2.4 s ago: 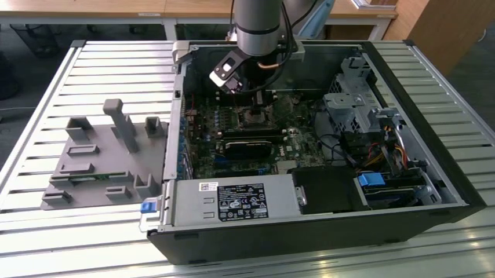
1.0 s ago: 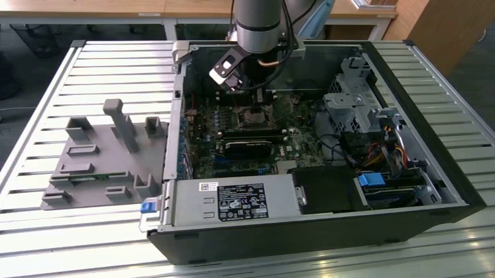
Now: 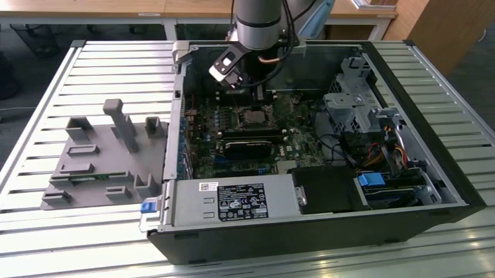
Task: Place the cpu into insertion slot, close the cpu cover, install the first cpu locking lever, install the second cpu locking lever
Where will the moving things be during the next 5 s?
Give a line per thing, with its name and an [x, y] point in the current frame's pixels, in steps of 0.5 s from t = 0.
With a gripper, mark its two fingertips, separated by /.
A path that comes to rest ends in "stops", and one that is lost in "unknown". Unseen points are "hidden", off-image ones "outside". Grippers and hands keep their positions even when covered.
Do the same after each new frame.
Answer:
gripper: [255, 115]/[255, 115] [256, 114]/[256, 113] [256, 110]/[256, 110] [256, 108]/[256, 108] [257, 109]/[257, 109] [258, 110]/[258, 110] [264, 110]/[264, 110] [265, 108]/[265, 108] [268, 108]/[268, 107] [272, 107]/[272, 107] [275, 107]/[275, 107]

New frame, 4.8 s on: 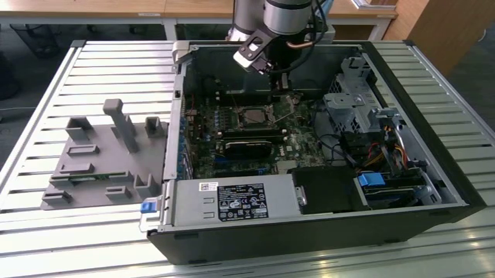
gripper: [274, 107]/[274, 107] [275, 107]/[275, 107] [279, 107]/[279, 107] [282, 106]/[282, 106] [285, 106]/[285, 106] [287, 106]/[287, 106] [289, 106]/[289, 106] [291, 106]/[290, 106] [292, 106]/[292, 106] stops

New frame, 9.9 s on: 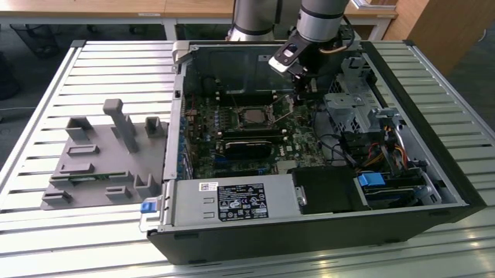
metal CPU locking lever: [282, 117] [281, 116] [279, 115] [277, 115] [274, 114] [272, 113] [271, 113] [269, 113] [268, 113] stops
gripper: [296, 110]/[296, 110] [294, 110]/[293, 110] [290, 110]/[290, 110] [287, 110]/[287, 110] [282, 110]/[282, 110] [278, 110]/[278, 110] [275, 110]/[275, 110] [272, 111]/[272, 110] [270, 111]/[270, 111] [266, 111]/[266, 111] [264, 113]/[264, 113]

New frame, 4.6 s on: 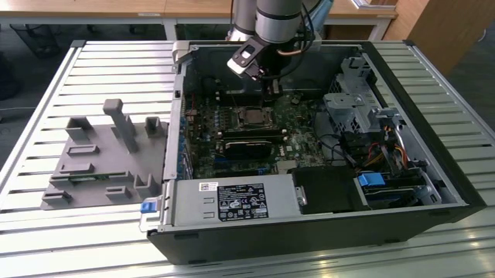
metal CPU locking lever: [265, 114] [264, 114] [263, 115] [262, 115] [261, 116] [259, 117] [258, 118] stops
gripper: [265, 111]/[265, 111] [263, 114]/[263, 113] [262, 115]/[262, 114] [259, 115]/[258, 115] [256, 115]/[256, 115] [252, 116]/[252, 116] [249, 117]/[249, 117] [248, 118]/[248, 118] stops

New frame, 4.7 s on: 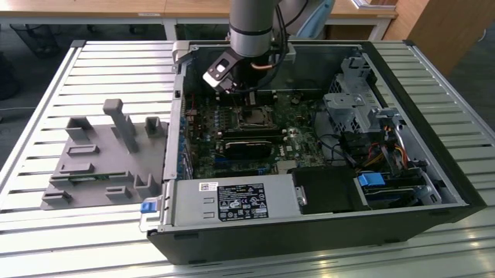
gripper: [246, 121]/[246, 120] [247, 122]/[247, 122] [250, 122]/[250, 121] [251, 121]/[251, 120] [252, 118]/[251, 118] [252, 118]/[252, 118] [254, 118]/[254, 118] stops

